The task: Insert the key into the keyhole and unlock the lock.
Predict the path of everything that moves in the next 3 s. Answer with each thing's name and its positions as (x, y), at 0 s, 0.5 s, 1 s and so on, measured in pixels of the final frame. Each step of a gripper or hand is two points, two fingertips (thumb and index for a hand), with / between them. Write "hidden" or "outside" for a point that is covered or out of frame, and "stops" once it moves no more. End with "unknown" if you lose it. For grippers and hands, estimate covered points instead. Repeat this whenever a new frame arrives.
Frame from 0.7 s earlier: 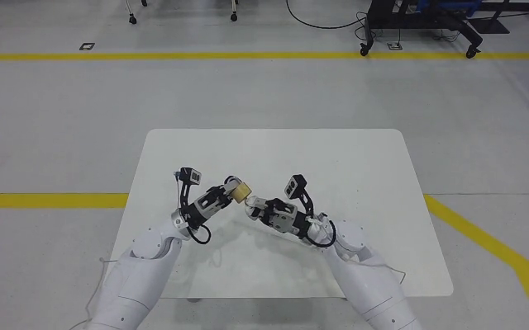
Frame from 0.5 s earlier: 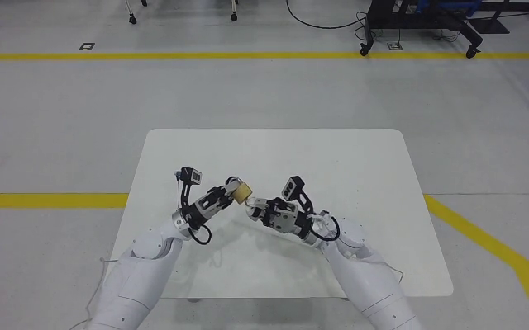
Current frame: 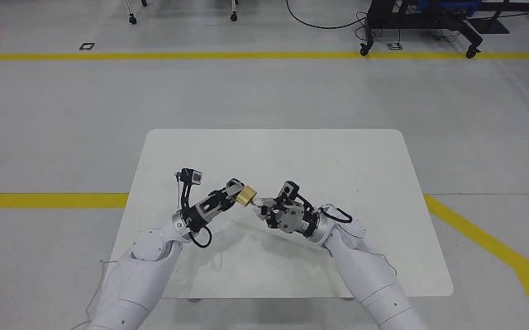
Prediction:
brass padlock: (244, 194) (243, 197) (245, 204) (249, 212) stops
small silver key: (253, 204) (251, 206) (253, 213) (254, 221) (250, 222) stops
robot's left gripper: (244, 184)/(244, 184) (241, 183)/(241, 183) (251, 197)/(251, 197) (246, 196)/(247, 196) (248, 200)/(248, 200) (245, 204)/(250, 204) (216, 199)/(246, 198)
robot's right gripper: (252, 201)/(251, 201) (267, 189)/(261, 198) (316, 170)/(284, 201) (317, 169)/(286, 199) (337, 176)/(308, 199) (329, 176)/(302, 200) (328, 176)/(301, 199)

